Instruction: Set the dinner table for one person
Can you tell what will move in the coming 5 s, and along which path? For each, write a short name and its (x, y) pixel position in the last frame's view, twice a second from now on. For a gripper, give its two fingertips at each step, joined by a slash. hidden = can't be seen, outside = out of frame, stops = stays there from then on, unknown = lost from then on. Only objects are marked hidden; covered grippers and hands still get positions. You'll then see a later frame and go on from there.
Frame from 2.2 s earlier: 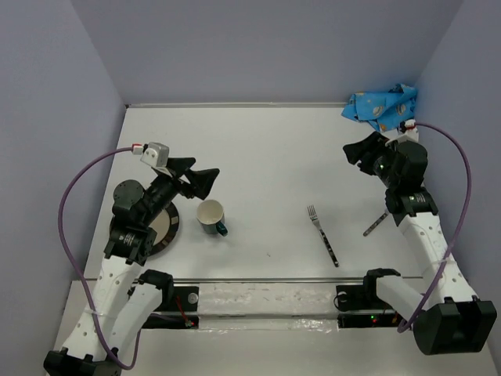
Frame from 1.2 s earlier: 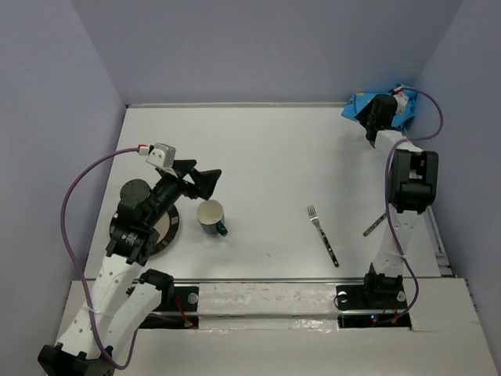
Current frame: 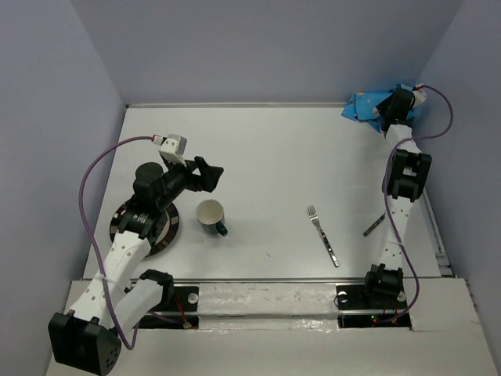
blue patterned placemat: (381, 107) (378, 109) (328, 105) (273, 120) (283, 184) (284, 181) (284, 178) (284, 178) (284, 178) (280, 177) (273, 176)
robot's left gripper: (199, 162)/(222, 168) (197, 162)/(220, 167) (187, 157)/(211, 162) (183, 157)/(208, 160) (192, 159)/(211, 158) (218, 142)/(222, 141) (228, 159)/(238, 159) (229, 160)/(240, 160) (235, 157)/(237, 156) (234, 149)/(234, 149) (239, 129)/(239, 129)
robot's right gripper: (385, 104)/(390, 110) (382, 107)/(382, 107) (331, 6)/(331, 6) (318, 78)/(318, 78) (302, 123)/(308, 131) (309, 127)/(323, 133) (311, 136)/(325, 141) (310, 138)/(324, 144) (308, 139)/(322, 144) (315, 144)/(331, 151) (303, 157)/(314, 162)

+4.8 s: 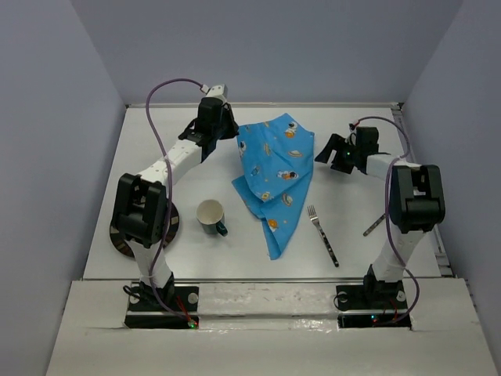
blue patterned placemat: (275, 176) (274, 165) (287, 129) (284, 160) (275, 174) (275, 174) (277, 166) (280, 161) (283, 155) (275, 160) (266, 163)
robot's left gripper: (237, 127)/(237, 127) (240, 126)/(240, 126) (229, 90)/(229, 90) (212, 132)/(212, 132) (209, 134)/(209, 134) (212, 136)/(212, 136) (212, 135)/(212, 135) (210, 133)/(210, 133) (207, 137)/(207, 137) (194, 144)/(212, 138) (185, 135)/(209, 128)
robot's right gripper: (315, 159)/(329, 166) (300, 156)/(300, 156) (330, 73)/(330, 73) (279, 135)/(299, 135) (317, 164)/(335, 169) (324, 168)/(333, 171) (331, 135)/(331, 135) (331, 118)/(331, 118) (334, 119)/(334, 119) (334, 131)/(339, 133) (299, 148)/(299, 148)

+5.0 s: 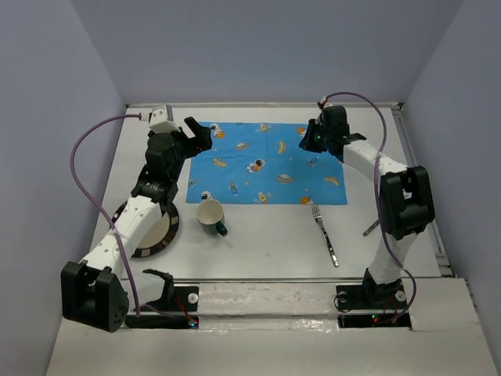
blue patterned placemat: (266, 163) (266, 163) (265, 167) (266, 171) stops
dark green mug: (211, 217) (211, 217) (211, 217) (211, 217) (211, 217) (211, 217) (211, 217) (211, 217) (213, 221) (252, 160) (323, 129)
robot's right gripper: (302, 145)/(303, 145) (267, 176)/(267, 176) (267, 192)/(267, 192) (269, 197)/(272, 197) (242, 187)/(242, 187) (236, 196)/(236, 196) (234, 192)/(242, 189) (215, 201)/(232, 190) (220, 209)/(220, 209) (256, 158)/(257, 158) (335, 126)/(335, 126)

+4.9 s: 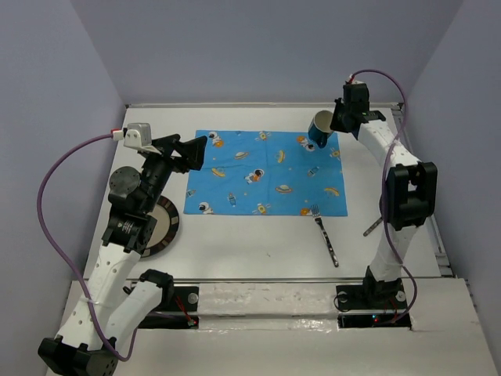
dark green mug: (322, 128) (332, 132) (327, 133) stops
robot's left gripper: (179, 134)/(204, 136) (180, 134)/(205, 136) (180, 134)/(205, 136) (180, 134)/(205, 136) (170, 133)/(196, 134) (155, 132)/(182, 130) (157, 132)/(184, 131) (157, 132)/(184, 131) (157, 132)/(184, 131) (157, 132)/(184, 131) (153, 134)/(181, 132)
robot's right gripper: (333, 125)/(333, 125) (343, 130)/(344, 130) (339, 131)/(340, 132) (332, 126)/(341, 129) (276, 122)/(286, 122) (190, 195)/(197, 195) (164, 216)/(172, 216) (163, 220)/(171, 219) (169, 213)/(177, 211) (166, 219)/(171, 218) (165, 213)/(165, 213)

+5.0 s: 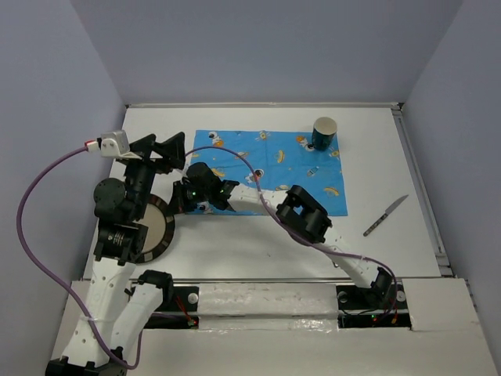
dark-rimmed plate: (141, 228) (214, 150) (254, 161) (263, 164) (264, 168) stops
metal fork: (325, 234) (325, 234) (325, 234) (325, 234) (325, 234) (325, 234) (325, 234) (323, 236) (316, 239) (276, 202) (237, 178)
robot's left gripper: (153, 134)/(181, 132) (144, 135)/(173, 135) (149, 135)/(177, 136) (151, 135)/(179, 136) (153, 134)/(181, 135) (154, 134)/(182, 135) (158, 135)/(185, 138) (158, 136)/(185, 141) (158, 138)/(185, 144) (155, 139)/(183, 145) (153, 139)/(180, 144)
robot's right gripper: (165, 213)/(165, 213) (241, 150)/(241, 150) (284, 165)/(284, 165) (286, 168)/(286, 168) (284, 167)/(290, 172) (289, 164)/(303, 172) (319, 209)/(335, 217) (319, 231)/(333, 237) (316, 243)/(318, 243) (297, 226)/(299, 226) (223, 165)/(225, 165)

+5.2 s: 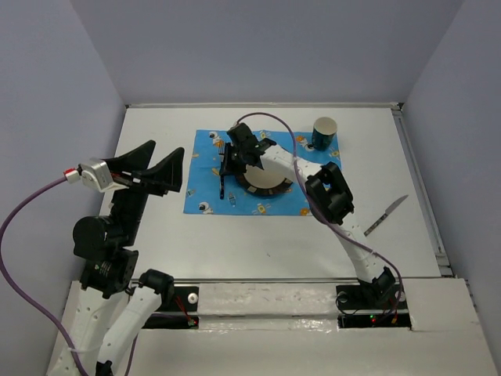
table knife: (386, 215) (386, 215) (386, 215) (386, 215) (386, 215) (385, 215) (378, 204) (347, 170) (316, 171) (309, 170) (308, 171)
robot's left gripper: (154, 139)/(182, 145) (155, 139)/(182, 144) (155, 139)/(183, 144) (162, 141)/(189, 149) (161, 146)/(187, 158) (158, 148)/(183, 161) (154, 150)/(179, 164) (163, 146)/(188, 155) (168, 142)/(194, 149) stops
robot's right gripper: (221, 174)/(222, 174) (218, 174)/(219, 175) (215, 174)/(220, 175) (292, 154)/(298, 156) (372, 208)/(382, 218) (372, 220)/(380, 227) (381, 214)/(381, 214) (334, 175)/(334, 175) (314, 183)/(314, 183) (310, 183)/(310, 183) (309, 182)/(309, 182)

